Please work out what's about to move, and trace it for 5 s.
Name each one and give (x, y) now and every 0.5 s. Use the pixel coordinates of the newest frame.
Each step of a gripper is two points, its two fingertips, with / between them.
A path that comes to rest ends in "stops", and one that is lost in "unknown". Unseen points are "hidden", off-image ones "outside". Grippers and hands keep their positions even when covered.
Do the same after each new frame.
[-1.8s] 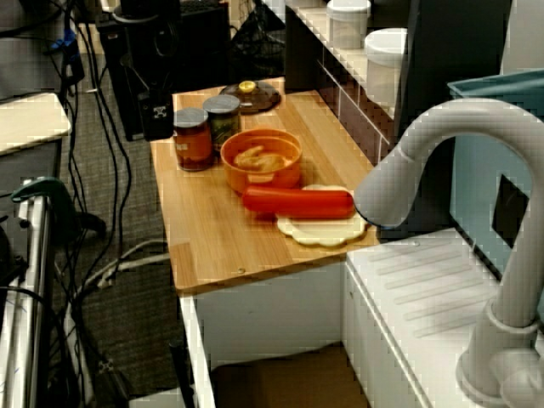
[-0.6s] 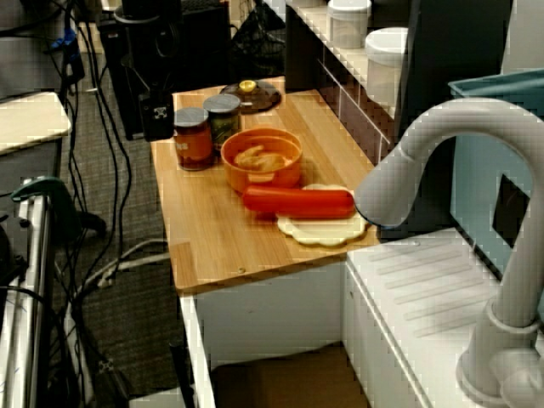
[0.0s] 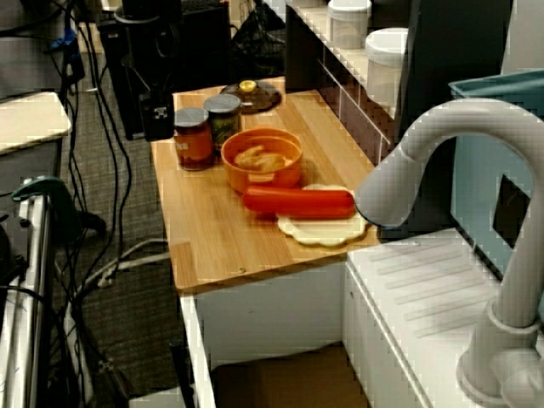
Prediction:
black robot gripper: (159, 138)/(167, 109) (162, 146)/(171, 116) (178, 189)/(190, 153) (194, 231)/(209, 189) (237, 229)/(252, 189) (249, 184)/(261, 148) (265, 190)/(277, 154) (297, 190)/(315, 159) (287, 206)/(305, 175) (277, 220)/(293, 187) (275, 223)/(286, 196)

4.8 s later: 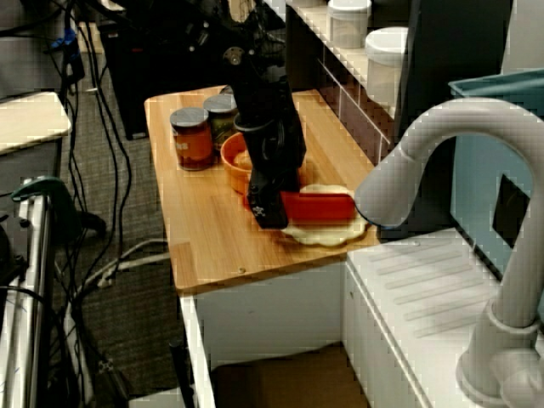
red toy sausage: (299, 205) (297, 205) (280, 198) (261, 149) (246, 122) (244, 126) (245, 134) (245, 141) stops
black robot gripper: (275, 226)/(290, 193) (271, 219)/(280, 198) (256, 212)/(264, 190) (238, 162)/(245, 142) (224, 137)/(230, 117) (224, 142)/(230, 122) (226, 150)/(232, 130) (226, 155)/(232, 134) (227, 149)/(234, 123) (228, 141)/(233, 113) (228, 143)/(233, 114)

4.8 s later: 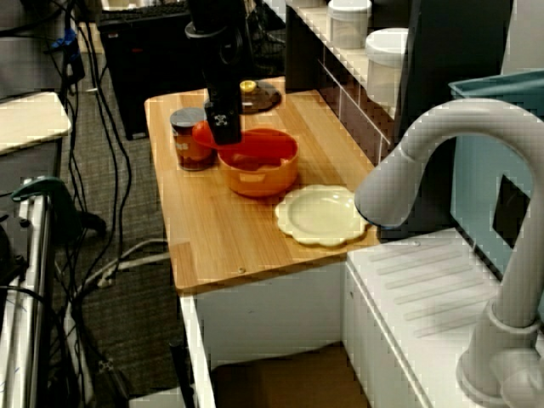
red toy sausage: (245, 142) (245, 142) (245, 141) (244, 142) (244, 143) (244, 144) (244, 144) (244, 144) (244, 144) (239, 144) (234, 144)
black robot gripper: (229, 142)/(234, 113) (227, 145)/(231, 115) (217, 149)/(223, 119) (228, 161)/(228, 130) (240, 173)/(234, 140) (245, 174)/(237, 141) (246, 167)/(237, 135) (265, 181)/(248, 151) (285, 190)/(264, 163) (276, 186)/(262, 166) (268, 181)/(260, 168)

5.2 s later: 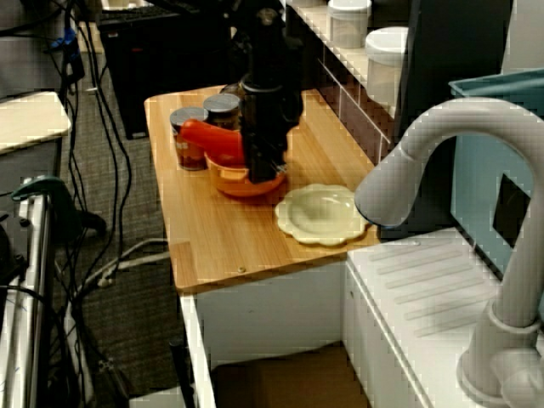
red toy sausage: (232, 145) (200, 134) (184, 135) (190, 124) (199, 104) (200, 92) (203, 76) (205, 63) (212, 44) (218, 26) (224, 8)
orange pot: (246, 162) (215, 154) (200, 157) (207, 147) (216, 128) (218, 117) (223, 104) (226, 91) (232, 72) (238, 54) (245, 36)
black robot gripper: (264, 179)/(259, 169) (229, 173)/(224, 163) (211, 177)/(208, 167) (218, 167)/(215, 157) (228, 149)/(224, 139) (229, 136)/(225, 126) (233, 122)/(230, 112) (235, 107)/(232, 98) (242, 86)/(239, 77) (249, 66)/(246, 57) (256, 45)/(252, 37)

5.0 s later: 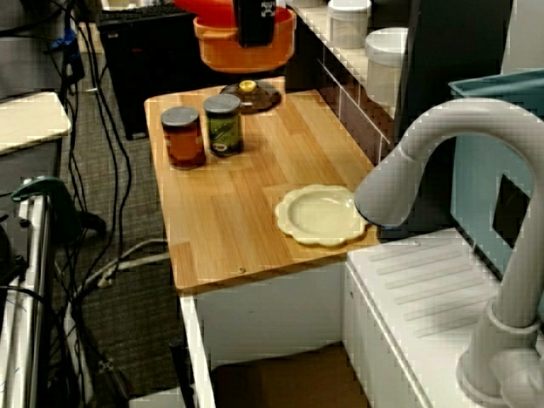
red toy sausage: (224, 8) (218, 34) (211, 60) (203, 87) (190, 115) (176, 142) (183, 161) (194, 172) (201, 179) stops
orange pot: (245, 36) (238, 63) (232, 90) (224, 116) (209, 142) (193, 167) (199, 188) (208, 201) (212, 208) stops
toy chicken wing: hidden hidden hidden hidden hidden hidden (193, 194) (202, 206) (205, 212) stops
black robot gripper: (256, 45)/(252, 37) (248, 76)/(245, 67) (240, 106)/(237, 97) (230, 137)/(228, 127) (213, 167)/(211, 156) (196, 196)/(195, 186) (203, 218)/(201, 208) (214, 232)/(212, 218) (214, 227)/(215, 206) (209, 207)/(220, 183) (203, 187)/(225, 160)

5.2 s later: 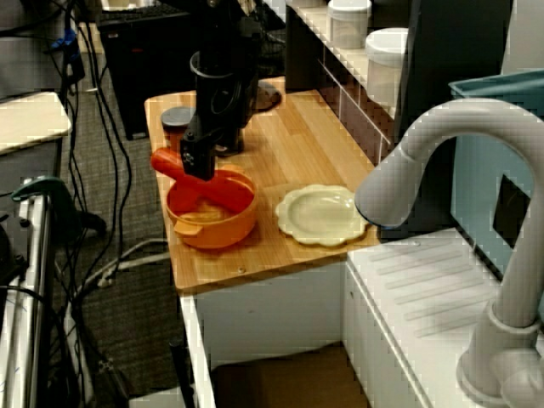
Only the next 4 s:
red toy sausage: (201, 179) (201, 179) (199, 175) (194, 174) (191, 172) (198, 143) (207, 99) (238, 99) (250, 102)
orange pot: (212, 208) (212, 208) (211, 204) (207, 201) stops
toy chicken wing: (205, 212) (205, 212) (204, 205) (201, 202) stops
black robot gripper: (201, 178)/(227, 150) (191, 186)/(218, 156) (184, 199)/(210, 170) (181, 207)/(202, 178) (182, 205)/(197, 180) (188, 175)/(200, 154) (197, 131)/(207, 111) (231, 131)/(237, 111) (246, 133)/(250, 113)

